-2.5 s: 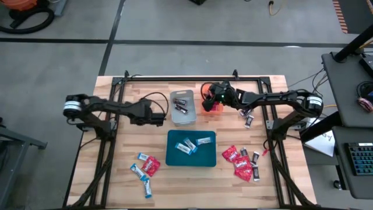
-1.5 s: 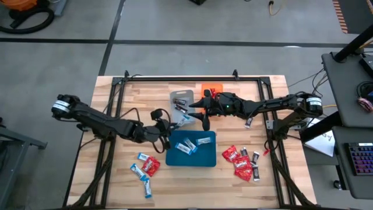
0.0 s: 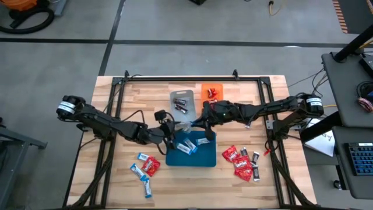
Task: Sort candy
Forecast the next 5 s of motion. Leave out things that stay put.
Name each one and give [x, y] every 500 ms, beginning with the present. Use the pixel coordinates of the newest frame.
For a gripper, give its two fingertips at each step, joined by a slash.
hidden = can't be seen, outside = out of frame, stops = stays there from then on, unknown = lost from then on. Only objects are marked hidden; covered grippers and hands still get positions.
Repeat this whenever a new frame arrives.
blue candy bar: [185, 126] [193, 136] [200, 145] stops
robot's left gripper: [180, 122]/[182, 127] [175, 121]/[177, 127] [171, 118]/[173, 123] [169, 117]/[171, 122] [167, 116]/[168, 120] [165, 112]/[166, 115] [164, 110]/[165, 113] stops
robot's right gripper: [192, 125]/[192, 125] [200, 139]/[200, 139] [200, 144]/[199, 140] [205, 139]/[205, 135] [219, 114]/[221, 111] [240, 107]/[245, 104] [247, 115]/[253, 112] [247, 115]/[252, 113] [246, 114]/[248, 113] [245, 112]/[246, 111] [242, 101]/[243, 101]

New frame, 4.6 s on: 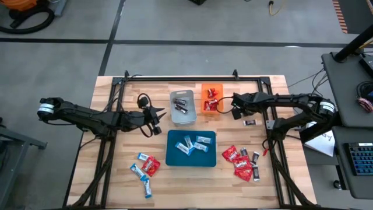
dark brown chocolate bar: hidden hidden [211, 62] [207, 56] [204, 56] [200, 60] [188, 85] [180, 100] [182, 104] stops
robot's left gripper: [164, 109]/[166, 112] [165, 109]/[166, 112] [165, 109]/[166, 112] [165, 109]/[166, 112] [165, 109]/[166, 112] [165, 109]/[166, 112] [165, 109]/[166, 112] [161, 113]/[162, 116] [160, 135]/[160, 138] [156, 148]/[156, 153] [152, 155]/[153, 164]
robot's right gripper: [246, 110]/[247, 110] [241, 96]/[241, 96] [207, 62]/[207, 61] [207, 58]/[208, 57] [202, 59]/[202, 59] [199, 63]/[199, 62] [189, 86]/[189, 86] [184, 104]/[185, 103] [188, 105]/[189, 99] [200, 113]/[201, 106] [206, 125]/[207, 118]

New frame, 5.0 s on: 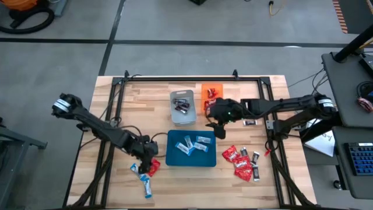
red candy packet: [151, 166] [151, 166] [150, 166] [149, 166] [151, 163] [154, 157] [162, 128] [181, 121] [189, 119] [192, 114] [204, 96]
robot's left gripper: [152, 155]/[153, 164] [153, 157]/[153, 165] [153, 158]/[153, 162] [151, 159]/[151, 160] [151, 157]/[151, 159] [155, 153]/[155, 154] [159, 123]/[160, 125] [181, 116]/[181, 118] [190, 117]/[191, 118] [187, 112]/[188, 115] [181, 110]/[183, 113]
robot's right gripper: [206, 125]/[207, 118] [207, 127]/[207, 120] [207, 128]/[207, 120] [207, 127]/[207, 120] [206, 126]/[207, 118] [206, 125]/[207, 118] [197, 123]/[198, 115] [190, 123]/[191, 115] [186, 122]/[187, 119] [189, 118]/[189, 117] [206, 94]/[206, 93]

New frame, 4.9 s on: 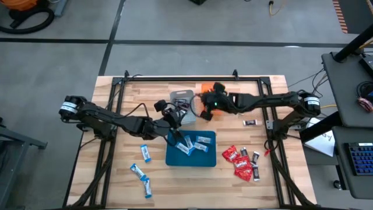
blue candy bar: [146, 153] [146, 153] [146, 153] [146, 153] hidden hidden hidden [163, 138] [175, 127] [179, 123] [183, 120]
red candy packet: [202, 96] [209, 93] [209, 95] [209, 95] [210, 95] [210, 95] [210, 95] hidden [210, 95] stops
robot's left gripper: [182, 109]/[185, 112] [161, 115]/[163, 117] [147, 132]/[149, 134] [141, 147]/[147, 150] [141, 147]/[149, 150] [143, 151]/[149, 154] [146, 152]/[147, 153] [164, 138]/[165, 140] [178, 125]/[178, 127] [179, 122]/[180, 124] [184, 121]/[184, 122]
robot's right gripper: [203, 98]/[203, 97] [213, 91]/[214, 90] [210, 90]/[214, 86] [209, 92]/[213, 87] [207, 95]/[211, 90] [207, 95]/[211, 91] [207, 95]/[211, 90] [196, 105]/[197, 100] [184, 121]/[184, 114] stops

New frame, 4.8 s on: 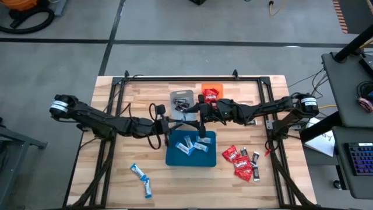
blue candy bar: [181, 121] [185, 119] [192, 126] [199, 136] [203, 138] stops
robot's left gripper: [182, 121]/[183, 123] [184, 120]/[185, 122] [182, 119]/[184, 123] [177, 117]/[179, 124] [176, 116]/[178, 123] [172, 119]/[174, 125] stops
robot's right gripper: [183, 120]/[183, 111] [183, 118]/[183, 115] [185, 120]/[185, 117] [200, 136]/[200, 133] [200, 141]/[200, 135] [210, 132]/[211, 126] [227, 119]/[231, 114] [242, 121]/[247, 117] [238, 141]/[240, 136] [231, 150]/[231, 144] [232, 153]/[233, 147]

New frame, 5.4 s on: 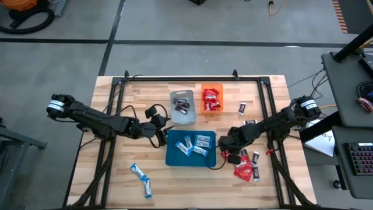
red candy packet: [230, 155] [226, 151] [224, 144] [223, 138] [223, 138] [222, 136] [220, 128] [216, 118] [213, 107] [212, 103] [211, 103]
robot's left gripper: [171, 119]/[173, 125] [171, 119]/[173, 125] [171, 119]/[173, 125] [171, 119]/[173, 125] [171, 119]/[173, 125] [171, 119]/[173, 125] [171, 119]/[173, 126] [166, 122]/[168, 128] [159, 130]/[161, 137] [153, 147]/[154, 153] [145, 167]/[145, 174]
robot's right gripper: [231, 150]/[231, 149] [228, 145]/[228, 145] [226, 136]/[226, 136] [226, 138]/[226, 135] [225, 143]/[226, 134] [224, 138]/[225, 135] [225, 131]/[225, 131] [216, 101]/[216, 101] [211, 98]/[214, 95] [209, 94]/[213, 90] [208, 90]/[212, 84]

